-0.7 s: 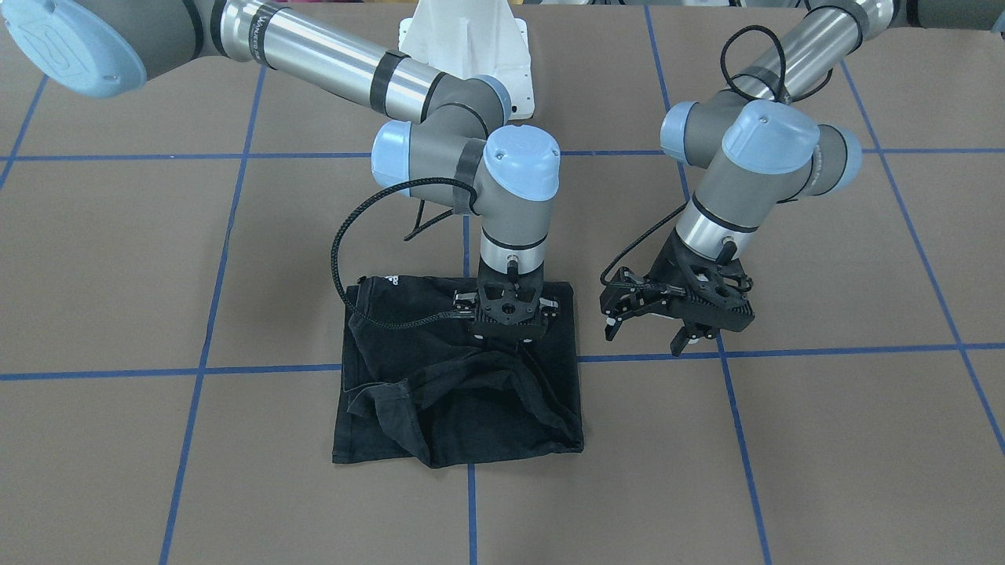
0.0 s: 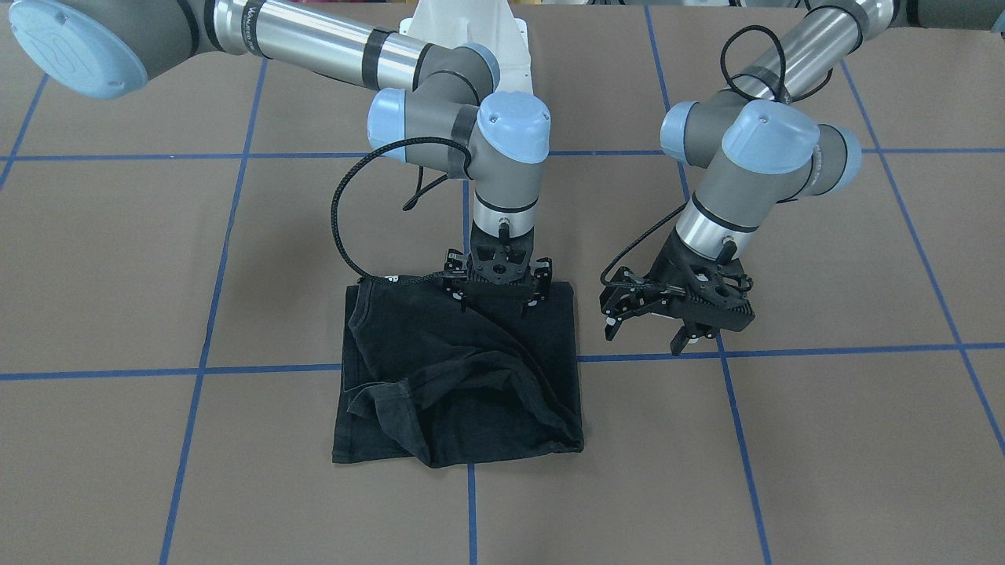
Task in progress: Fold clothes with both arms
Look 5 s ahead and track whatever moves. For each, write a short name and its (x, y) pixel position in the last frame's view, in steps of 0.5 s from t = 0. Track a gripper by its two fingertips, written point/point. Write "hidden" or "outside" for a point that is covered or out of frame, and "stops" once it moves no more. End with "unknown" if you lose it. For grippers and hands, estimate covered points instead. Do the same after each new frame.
robot's left gripper: (670, 351)/(610, 336) (671, 350)/(612, 335) (682, 340)/(623, 325) (684, 335)/(624, 320) (733, 302)/(670, 287) (884, 264)/(811, 247) outside/(970, 215) outside outside stops
robot's right gripper: (521, 314)/(466, 309) (476, 341)/(466, 340) (429, 408)/(429, 408) (397, 445)/(391, 444) (348, 410)/(286, 410) (146, 317)/(66, 328) outside outside outside outside outside

